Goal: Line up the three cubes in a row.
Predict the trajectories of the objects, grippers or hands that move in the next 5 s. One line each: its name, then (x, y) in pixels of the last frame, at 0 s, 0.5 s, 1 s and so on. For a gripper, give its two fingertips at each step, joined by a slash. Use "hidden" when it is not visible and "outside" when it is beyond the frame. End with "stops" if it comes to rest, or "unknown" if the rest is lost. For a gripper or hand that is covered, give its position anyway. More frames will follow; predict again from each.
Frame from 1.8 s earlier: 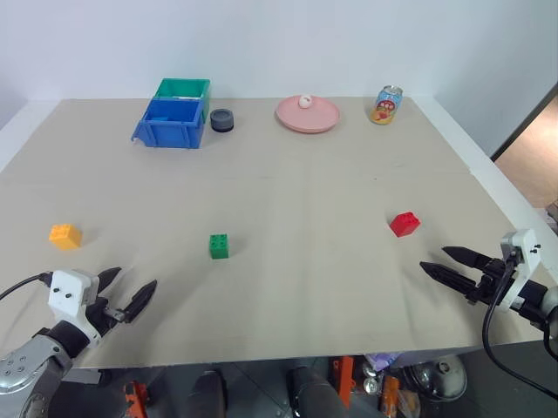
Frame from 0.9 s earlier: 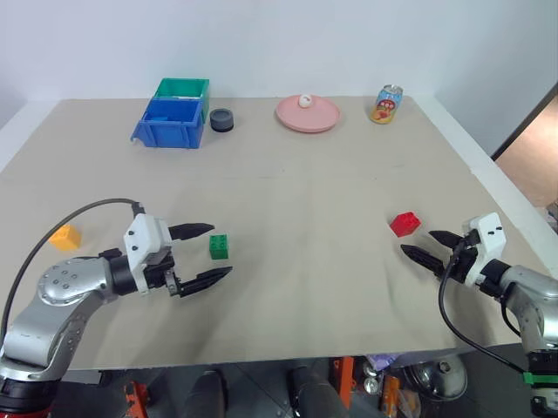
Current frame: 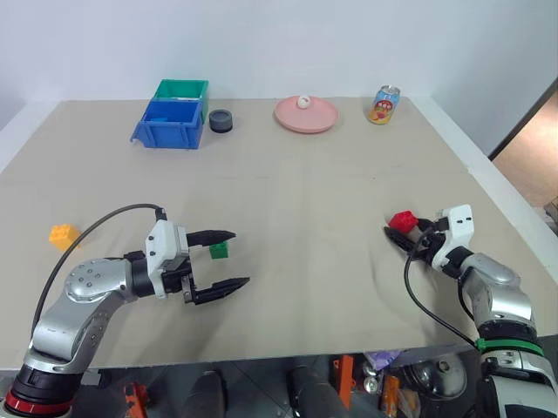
red toy brick: (403, 223) (392, 221) (335, 237) (334, 244) (333, 248) (324, 250) stops
left gripper: (236, 234)/(250, 278) (216, 226)/(232, 267) (213, 242)/(224, 288) (212, 251)/(222, 298) (212, 250)/(222, 297) (211, 247)/(222, 293) (212, 242)/(223, 288) (198, 229)/(212, 268) (189, 245)/(206, 275) (188, 253)/(210, 278) (191, 246)/(215, 269)
right gripper: (410, 219)/(384, 227) (395, 218)/(375, 225) (333, 233)/(324, 248) (330, 239)/(325, 256) (329, 242)/(325, 260) (320, 244)/(316, 262) (313, 241)/(315, 269) (334, 228)/(337, 263) (336, 201)/(336, 236) (331, 185)/(330, 221) (331, 189)/(329, 225)

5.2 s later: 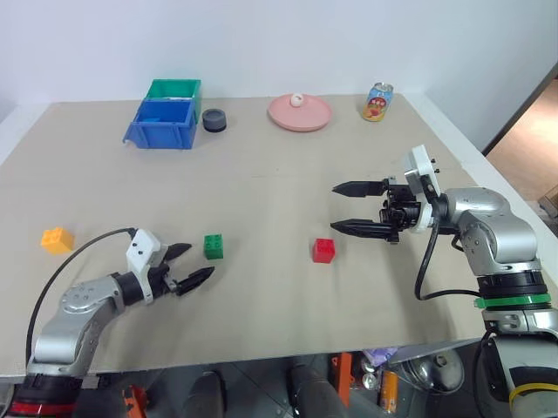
green toy brick: (213, 246) (213, 246) (214, 246) (214, 246) (228, 254) (261, 258) (268, 245) stops
left gripper: (192, 245)/(215, 267) (195, 233)/(210, 260) (208, 235)/(219, 265) (220, 241)/(225, 261) (231, 250)/(235, 266) (265, 253)/(267, 270) (272, 239)/(273, 256) (269, 243)/(269, 260) (257, 225)/(258, 257) (194, 230)/(211, 253) (108, 242)/(152, 245)
right gripper: (331, 189)/(330, 225) (331, 188)/(329, 225) (336, 187)/(332, 224) (338, 188)/(334, 224) (338, 187)/(334, 223) (338, 185)/(335, 223) (340, 188)/(335, 224) (340, 187)/(335, 224) (339, 186)/(334, 222) (325, 189)/(323, 228) (303, 198)/(304, 241)

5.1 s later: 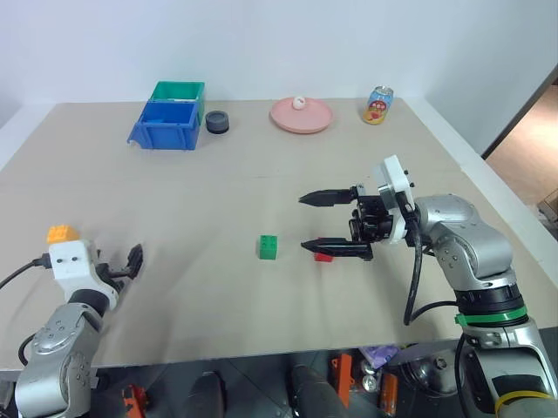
yellow toy brick: (63, 238) (61, 238) (64, 238) (74, 232) (102, 230) (183, 242) (210, 249) (220, 246) (221, 249) (225, 246) (227, 242)
left gripper: (91, 245)/(140, 244) (50, 249)/(99, 247) (38, 239)/(85, 236) (57, 232)/(91, 230) (93, 229)/(115, 231) (182, 235)/(194, 252) (212, 242)/(217, 261) (224, 239)/(228, 258) (226, 244)/(229, 261) (229, 241)/(232, 258) (232, 236)/(235, 256)
right gripper: (298, 200)/(300, 244) (299, 201)/(301, 244) (300, 202)/(301, 245) (303, 202)/(303, 243) (305, 200)/(305, 241) (309, 198)/(308, 240) (317, 198)/(316, 241) (322, 200)/(320, 243) (325, 199)/(323, 240) (326, 199)/(324, 242) (328, 200)/(327, 242)

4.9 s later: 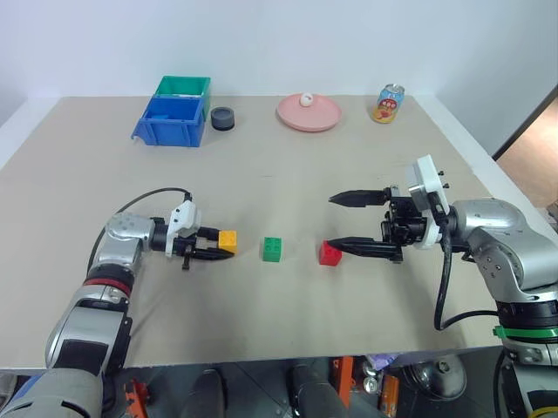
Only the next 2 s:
left gripper: (231, 237)/(235, 254) (234, 231)/(235, 261) (237, 218)/(237, 250) (220, 173)/(230, 202) (124, 205)/(158, 204)
right gripper: (328, 199)/(326, 242) (330, 201)/(329, 244) (330, 201)/(329, 244) (330, 192)/(327, 233) (380, 158)/(350, 176)

